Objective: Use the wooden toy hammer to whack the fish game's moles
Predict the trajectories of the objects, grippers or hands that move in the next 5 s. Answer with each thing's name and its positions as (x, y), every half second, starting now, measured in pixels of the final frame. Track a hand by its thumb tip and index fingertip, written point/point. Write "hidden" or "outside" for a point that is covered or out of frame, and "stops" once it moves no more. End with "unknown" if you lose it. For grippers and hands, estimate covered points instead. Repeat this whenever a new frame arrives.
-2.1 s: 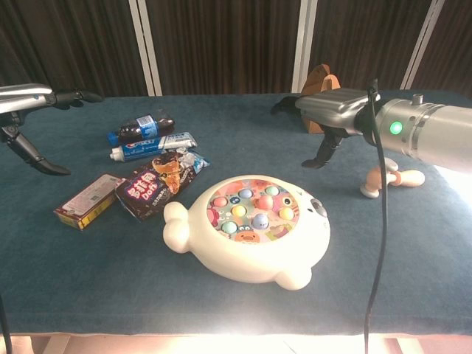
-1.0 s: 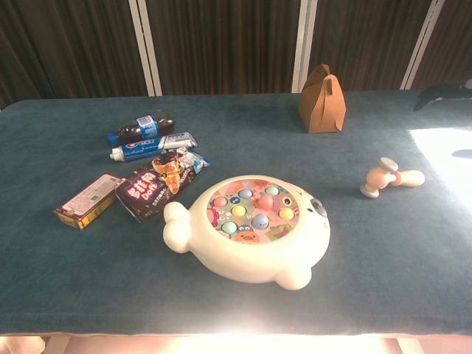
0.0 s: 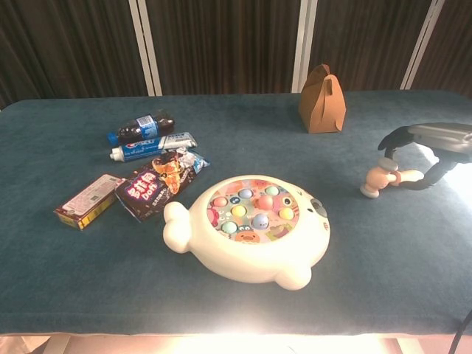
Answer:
wooden toy hammer: (390, 178) (390, 178) (391, 178) (390, 178) (388, 177) (385, 176) (384, 169) (381, 143) (343, 131) (289, 172) (279, 187)
right robot hand: (400, 184)/(387, 159) (392, 184)/(384, 160) (392, 183)/(384, 161) (391, 183)/(383, 162) (389, 182)/(383, 164) (385, 182)/(385, 167) (384, 176)/(383, 161) (382, 149)/(382, 134) (344, 136)/(336, 117) (295, 175)/(281, 156) (285, 190)/(269, 170)

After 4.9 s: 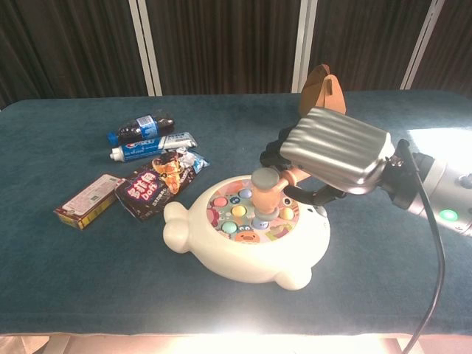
wooden toy hammer: (278, 187) (281, 190) (282, 162) (287, 166) (348, 141) (394, 160) (403, 175) (406, 179) (409, 182) stops
right robot hand: (285, 190)/(269, 170) (287, 193)/(271, 173) (288, 165)/(274, 145) (292, 170)/(279, 151) (349, 146)/(343, 127) (395, 166)/(392, 147) (403, 180)/(400, 162) (406, 184)/(403, 166) (410, 189)/(405, 168) stops

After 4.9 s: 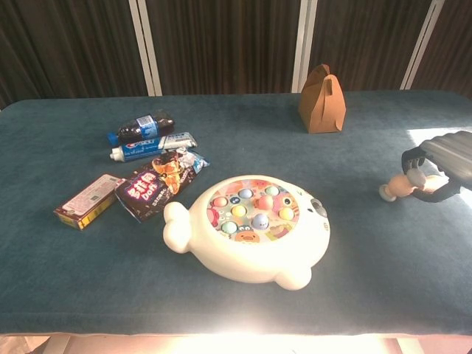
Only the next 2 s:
right robot hand: (412, 192)/(406, 171) (408, 189)/(403, 168) (406, 187)/(402, 163) (447, 165)/(431, 136) (471, 153)/(448, 119)

